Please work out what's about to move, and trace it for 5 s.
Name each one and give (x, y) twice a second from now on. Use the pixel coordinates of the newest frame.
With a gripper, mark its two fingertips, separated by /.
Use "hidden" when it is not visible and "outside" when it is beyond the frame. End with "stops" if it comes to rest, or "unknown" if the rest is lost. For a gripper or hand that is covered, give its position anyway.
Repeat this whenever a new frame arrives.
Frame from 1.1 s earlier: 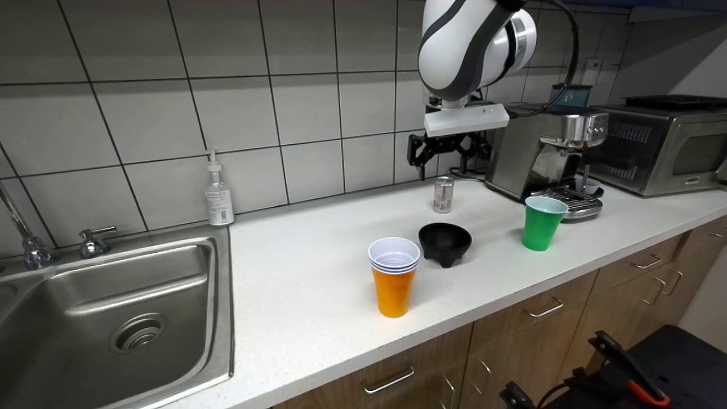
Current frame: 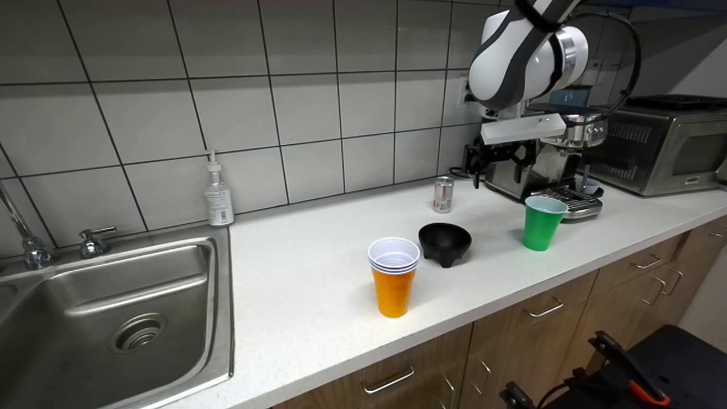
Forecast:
green plastic cup: (542, 223) (542, 223) (542, 223) (540, 222) (537, 222) (531, 219) (510, 203) (479, 183) (446, 176) (422, 177) (407, 178)
gripper: (516, 181)/(479, 188) (530, 193)/(493, 199) (540, 203)/(503, 208) (534, 213)/(504, 216) (521, 215)/(512, 216) (518, 213)/(516, 213) (496, 199)/(494, 199) (461, 176)/(459, 177) (429, 169)/(428, 169) (401, 172)/(399, 172) (385, 174)/(383, 174)

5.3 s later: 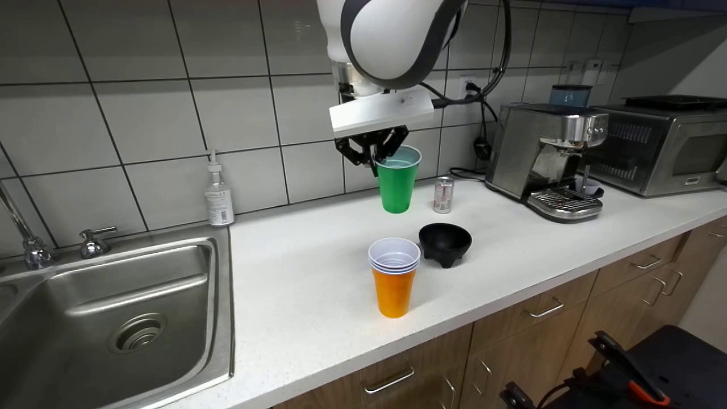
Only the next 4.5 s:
green plastic cup: (396, 178) (389, 187) (382, 196) (377, 205) (381, 212) (385, 233) (389, 253) (393, 269) stops
gripper: (377, 173)/(375, 174) (364, 179)/(361, 180) (352, 190)/(349, 190) (354, 198)/(351, 199) (357, 206)/(354, 206) (365, 211)/(362, 212) (376, 215)/(362, 217) (390, 209)/(348, 216) (393, 206)/(343, 212) (398, 202)/(347, 207)

